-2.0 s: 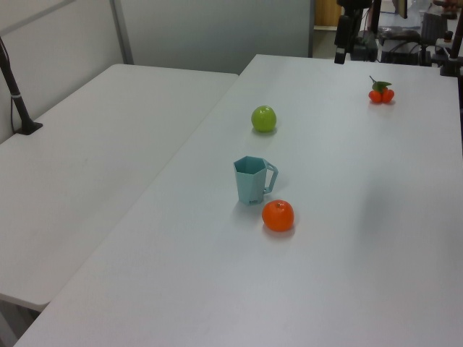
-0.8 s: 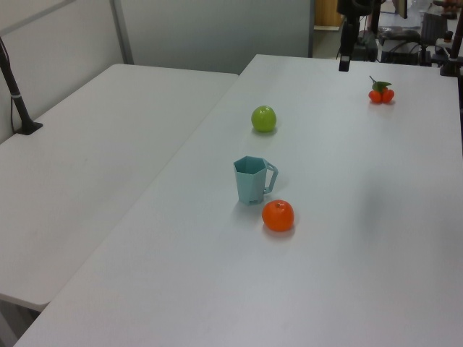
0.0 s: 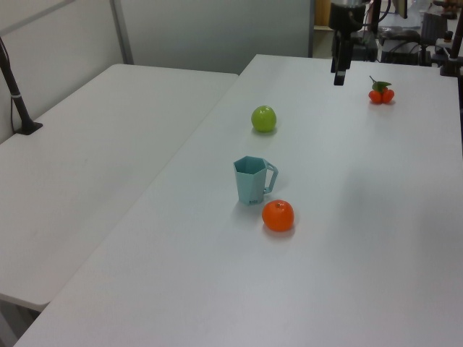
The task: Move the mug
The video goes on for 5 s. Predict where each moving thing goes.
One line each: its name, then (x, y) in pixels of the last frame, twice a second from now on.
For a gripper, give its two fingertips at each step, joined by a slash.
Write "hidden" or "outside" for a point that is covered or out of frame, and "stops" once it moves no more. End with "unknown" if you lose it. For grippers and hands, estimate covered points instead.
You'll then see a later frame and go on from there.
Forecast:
teal hexagonal mug: (253, 179) (253, 179) (253, 179) (253, 179) (253, 179) (253, 179) (253, 179) (253, 179) (251, 179) (251, 179) (248, 168)
gripper: (337, 75)/(339, 88) (324, 94)/(326, 106) (312, 115)/(315, 128) (302, 133)/(305, 147) (292, 145)/(294, 159) (283, 160)/(286, 174) (277, 168)/(279, 182) (272, 173)/(273, 184) (271, 177)/(272, 185) (270, 180)/(271, 185) (267, 171)/(268, 176)

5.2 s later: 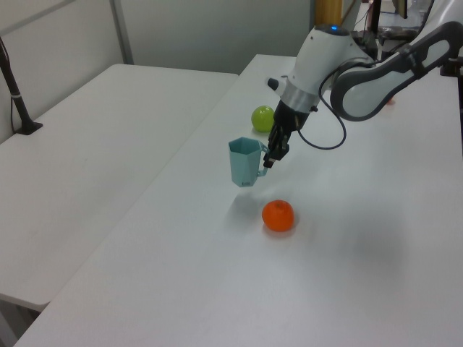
teal hexagonal mug: (247, 161) (254, 124) (278, 101) (312, 99) (340, 117) (347, 130) (347, 137) (350, 138) (355, 139) stops
gripper: (266, 163)/(267, 169) (275, 129)/(274, 134) (299, 103)/(299, 108) (339, 91)/(338, 95) (364, 115)/(364, 118) (373, 130)/(372, 134) (370, 136)/(370, 141) (374, 138)/(373, 144) (384, 132)/(380, 147) (383, 87)/(375, 99) (382, 41)/(366, 51)

